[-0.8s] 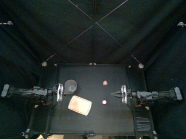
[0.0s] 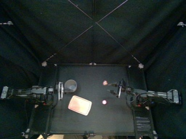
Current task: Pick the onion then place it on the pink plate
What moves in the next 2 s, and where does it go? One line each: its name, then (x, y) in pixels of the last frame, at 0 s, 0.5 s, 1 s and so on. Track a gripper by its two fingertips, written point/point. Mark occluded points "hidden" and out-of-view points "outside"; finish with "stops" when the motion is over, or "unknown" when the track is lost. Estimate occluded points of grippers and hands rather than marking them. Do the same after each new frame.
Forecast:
right gripper: (108, 85)/(107, 90) (108, 82)/(105, 87) (106, 81)/(104, 86) stops

